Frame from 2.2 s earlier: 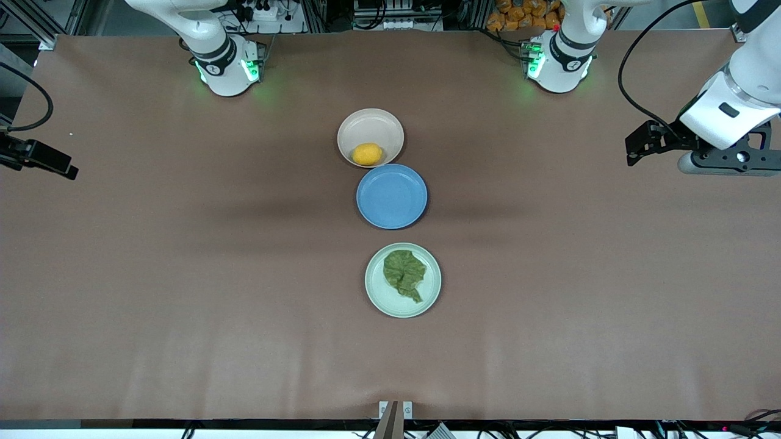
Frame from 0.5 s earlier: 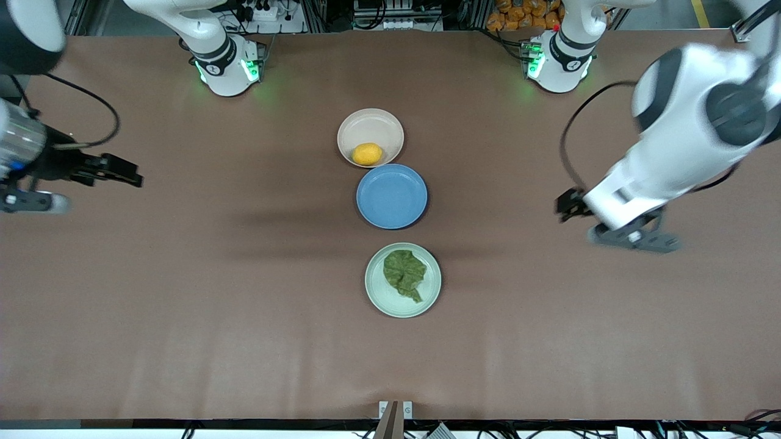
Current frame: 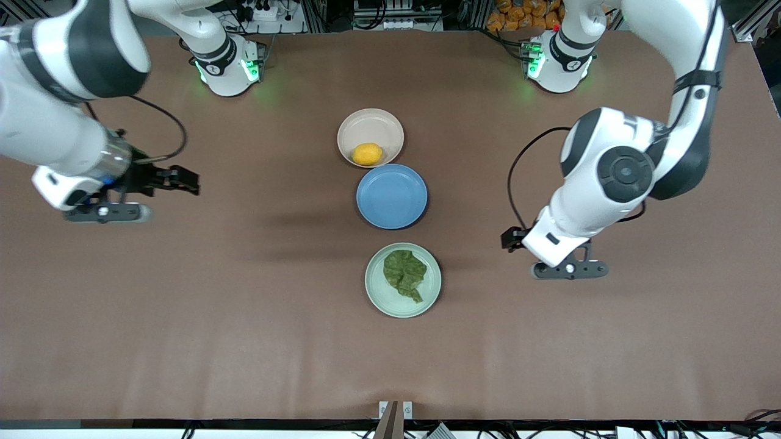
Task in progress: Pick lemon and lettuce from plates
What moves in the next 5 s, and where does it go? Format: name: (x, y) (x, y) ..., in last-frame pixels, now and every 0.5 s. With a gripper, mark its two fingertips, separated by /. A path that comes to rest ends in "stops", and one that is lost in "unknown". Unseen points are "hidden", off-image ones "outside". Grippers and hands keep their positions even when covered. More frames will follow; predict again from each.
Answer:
yellow lemon: (367, 154) (367, 154) (367, 154) hidden hidden hidden (367, 154) (366, 155) (363, 159) (344, 172) (288, 199)
pale green plate: (403, 280) (403, 280) (403, 280) (403, 280) (403, 280) (403, 280) (403, 280) (399, 280) (392, 281) stops
robot's left gripper: (511, 249)/(551, 248) (476, 268)/(514, 266) (445, 287)/(480, 284) (409, 289)/(442, 288) (389, 281)/(420, 282) (390, 280)/(421, 281) (390, 279)/(421, 279) (388, 277)/(419, 278) (394, 279)/(408, 280) (400, 281)/(400, 281) (408, 287)/(409, 287)
robot's right gripper: (153, 192)/(195, 190) (234, 191)/(273, 188) (296, 183)/(331, 175) (334, 175)/(366, 167) (348, 163)/(377, 155) (351, 159)/(379, 152) (354, 157)/(382, 151) (356, 157)/(381, 151) (353, 158)/(379, 152) (332, 173)/(360, 166) (265, 200)/(298, 191)

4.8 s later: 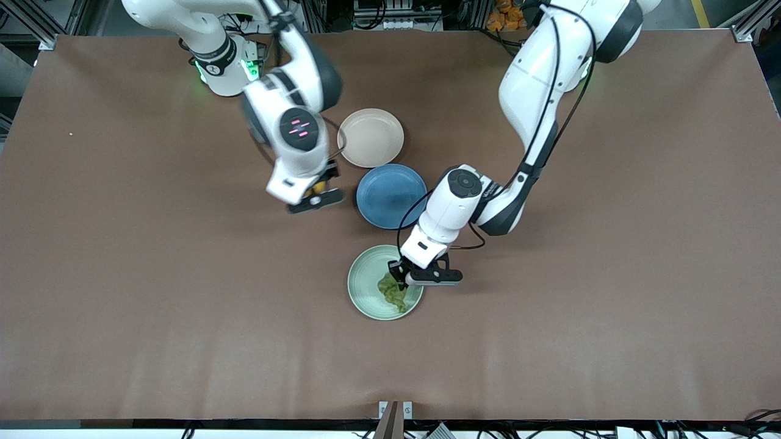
yellow lemon: (317, 187) (243, 217) (188, 231) (165, 239) (179, 246) (189, 244) stops
green lettuce leaf: (395, 285) (428, 276) (468, 277) (523, 273) (542, 273) stops
robot's left gripper: (400, 288)/(401, 288) (432, 281)/(433, 281) (475, 284)/(476, 284) (528, 284)/(529, 284) (551, 279)/(561, 279) (555, 263)/(592, 267) (570, 247)/(608, 249) (589, 206)/(629, 208) (608, 195)/(653, 197) (622, 178)/(672, 181) (628, 170)/(678, 172)
robot's right gripper: (291, 189)/(323, 180) (220, 218)/(254, 209) (167, 233)/(201, 225) (149, 242)/(180, 234) (163, 249)/(193, 241) (167, 249)/(199, 242) (160, 246)/(192, 239) (132, 249)/(167, 242) (88, 241)/(128, 236) (53, 216)/(96, 218) (16, 176)/(62, 180)

